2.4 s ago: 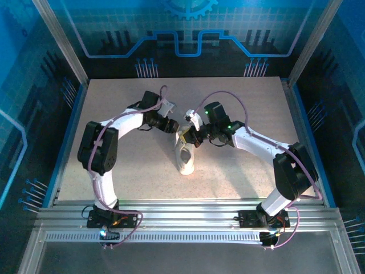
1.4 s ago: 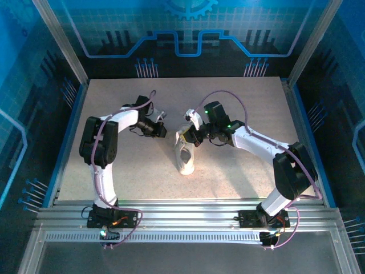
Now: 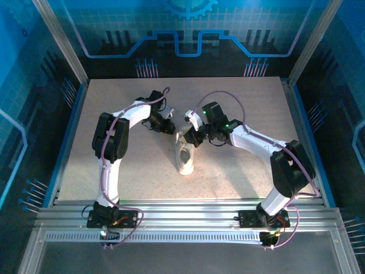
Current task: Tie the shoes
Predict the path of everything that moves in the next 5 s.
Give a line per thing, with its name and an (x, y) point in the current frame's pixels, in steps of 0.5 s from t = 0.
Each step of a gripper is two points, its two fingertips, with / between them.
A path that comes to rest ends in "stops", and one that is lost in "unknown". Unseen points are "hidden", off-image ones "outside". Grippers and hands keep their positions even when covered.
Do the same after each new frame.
white shoelace: (179, 140) (174, 141) (171, 138) (177, 138) (188, 146) stops
robot's left gripper: (168, 133)/(172, 134) (155, 142)/(156, 142) (155, 133)/(156, 133) (173, 134)/(173, 134) (194, 146)/(194, 147) (187, 135)/(192, 145) (170, 132)/(175, 135) (173, 135)/(179, 140) (176, 130)/(180, 137) (177, 135)/(181, 141) (178, 136)/(181, 141)

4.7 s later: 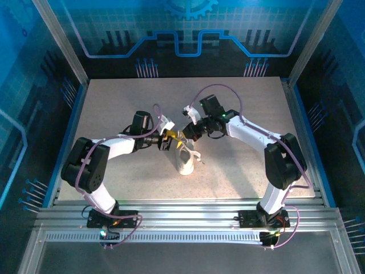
robot's left gripper: (177, 136)/(181, 142) (178, 138)/(180, 141) (180, 140)/(180, 140) (181, 138)/(181, 138) (181, 137)/(181, 137) (182, 137)/(183, 137) (181, 136)/(181, 136) (180, 137)/(180, 137) (178, 137)/(178, 137) (177, 137)/(177, 137) (178, 134)/(178, 134)
robot's right gripper: (183, 134)/(183, 134) (181, 133)/(181, 133) (184, 132)/(188, 129) (189, 132)/(193, 132) (184, 132)/(187, 133) (184, 132)/(186, 133) (187, 132)/(190, 132) (182, 135)/(184, 135) stops

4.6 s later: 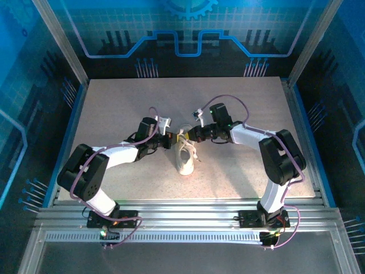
robot's left gripper: (177, 136)/(177, 137) (178, 134)/(178, 134) (178, 134)/(178, 134) (178, 135)/(178, 135) (171, 141)/(178, 143) (170, 136)/(177, 135) (177, 137)/(181, 135) (180, 135)/(181, 134) (181, 135)/(181, 135) (184, 136)/(184, 136) (181, 139)/(181, 139)
robot's right gripper: (186, 136)/(186, 136) (184, 138)/(185, 138) (183, 140)/(186, 139) (184, 139)/(184, 139) (185, 137)/(185, 137) (185, 139)/(185, 139) (185, 139)/(185, 139) (185, 138)/(185, 138) (190, 130)/(194, 128) (185, 135)/(189, 135) (185, 135)/(188, 135)

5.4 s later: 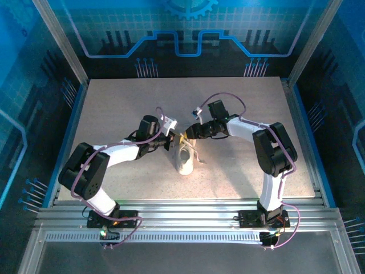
robot's right gripper: (185, 136)/(188, 136) (187, 138)/(187, 138) (187, 136)/(187, 136) (184, 138)/(186, 137) (189, 134)/(192, 133) (195, 138)/(197, 138) (188, 139)/(191, 139) (185, 136)/(188, 136) (184, 138)/(186, 138) stops

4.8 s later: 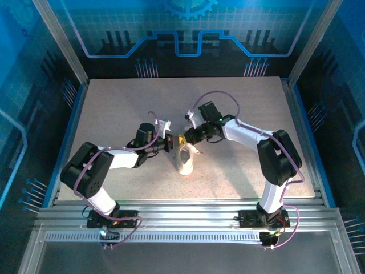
robot's right gripper: (185, 139)/(185, 139) (183, 139)/(188, 137) (187, 133)/(192, 132) (185, 139)/(189, 138) (185, 139)/(185, 139) (185, 139)/(185, 139) (187, 138)/(187, 138) stops

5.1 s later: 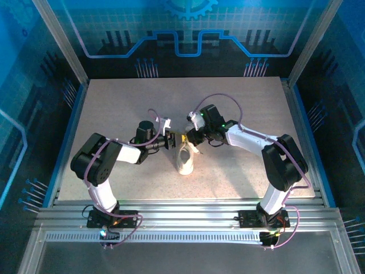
robot's right gripper: (188, 137)/(188, 137) (188, 137)/(188, 137) (188, 137)/(188, 137) (182, 138)/(184, 137) (200, 133)/(202, 133) (192, 141)/(193, 142) (190, 139)/(191, 139) (187, 137)/(189, 137) (185, 138)/(187, 139) (188, 136)/(188, 136) (192, 135)/(192, 135)

